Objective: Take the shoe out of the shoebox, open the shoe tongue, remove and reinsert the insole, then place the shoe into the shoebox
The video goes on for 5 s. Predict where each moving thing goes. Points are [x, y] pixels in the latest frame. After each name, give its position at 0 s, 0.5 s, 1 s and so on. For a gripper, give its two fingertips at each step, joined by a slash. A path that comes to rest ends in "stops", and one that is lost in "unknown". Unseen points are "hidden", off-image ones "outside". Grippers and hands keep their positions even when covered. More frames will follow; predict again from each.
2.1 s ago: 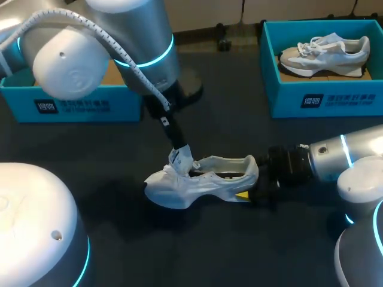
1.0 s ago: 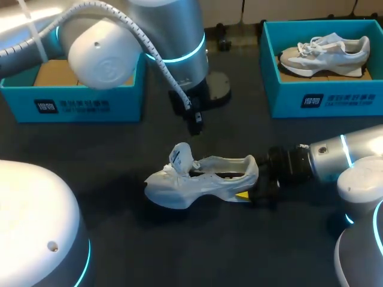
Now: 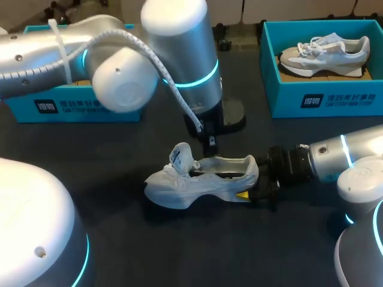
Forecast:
robot's left gripper: [214, 156]/[214, 157] [224, 167]/[224, 167] [227, 171]/[227, 172] [226, 178]/[226, 178] [221, 177]/[221, 184] [221, 178]/[221, 186] [223, 177]/[221, 188] [222, 178]/[221, 186] [219, 182]/[219, 182] [218, 178]/[217, 179] [214, 173]/[214, 173]

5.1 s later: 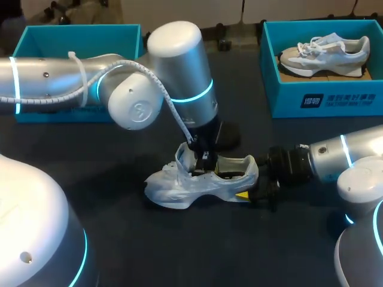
robot's left gripper: [214, 172]/[213, 172] [213, 173]/[213, 173] [219, 177]/[216, 186] [222, 179]/[216, 192] [221, 176]/[214, 194] [216, 179]/[213, 190] [212, 184]/[211, 187] [211, 184]/[210, 185] [213, 182]/[213, 183] [210, 177]/[210, 178] [207, 170]/[207, 171]

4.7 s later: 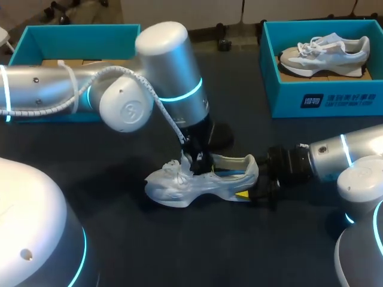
blue and black insole: [205, 178] [205, 176] [205, 174] [205, 173] [205, 173] [205, 173] [205, 173] [205, 173] [207, 172] [210, 170] [213, 168]
robot's left gripper: [210, 175]/[210, 176] [207, 169]/[207, 170] [212, 165]/[212, 166] [215, 167]/[215, 168] [218, 160]/[217, 171] [226, 152]/[225, 165] [225, 156]/[224, 171] [220, 160]/[220, 175] [223, 159]/[223, 172] [225, 167]/[226, 169] [232, 160]/[233, 161]

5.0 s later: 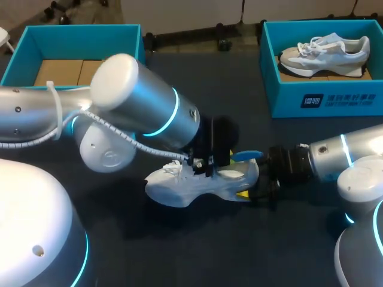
blue and black insole: [213, 168] [231, 152] [249, 135] [264, 118] [277, 100] [289, 81] [295, 72] [295, 69] [296, 67] [296, 72] [285, 76]
robot's left gripper: [232, 160]/[233, 161] [246, 147]/[246, 149] [265, 127]/[265, 128] [288, 98]/[288, 99] [301, 69]/[302, 71] [303, 53]/[303, 54] [303, 54]/[303, 55] [305, 48]/[305, 48] [300, 30]/[300, 30] [303, 36]/[303, 36] [292, 37]/[292, 37]

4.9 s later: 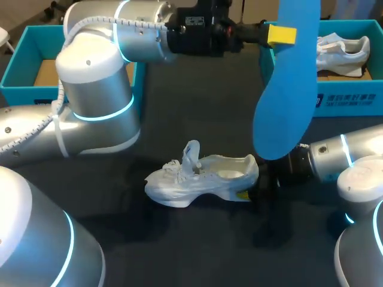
blue and black insole: [288, 75] [273, 80] [260, 91] [248, 92] [240, 95] [235, 97] [228, 93] stops
robot's left gripper: [295, 37]/[295, 36] [279, 42]/[279, 42] [264, 51]/[264, 50] [253, 52]/[252, 51] [242, 54]/[242, 54] [237, 58]/[237, 57] [230, 52]/[230, 51] stops
robot's right gripper: [237, 195]/[236, 172] [237, 195]/[236, 172] [237, 195]/[236, 172] [237, 195]/[236, 172] [237, 195]/[236, 172] [237, 195]/[236, 172] [237, 195]/[236, 172] [237, 195]/[236, 172] [239, 196]/[238, 170] [244, 192]/[243, 166] [243, 190]/[244, 164]

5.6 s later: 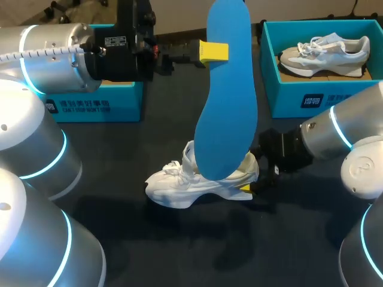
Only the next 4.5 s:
robot's right gripper: [243, 190]/[244, 164] [246, 188]/[247, 162] [247, 180]/[251, 155] [244, 177]/[248, 152] [241, 176]/[246, 150] [237, 175]/[241, 149] [236, 175]/[240, 149] [234, 172]/[237, 145] [225, 170]/[226, 144] [218, 174]/[217, 156]

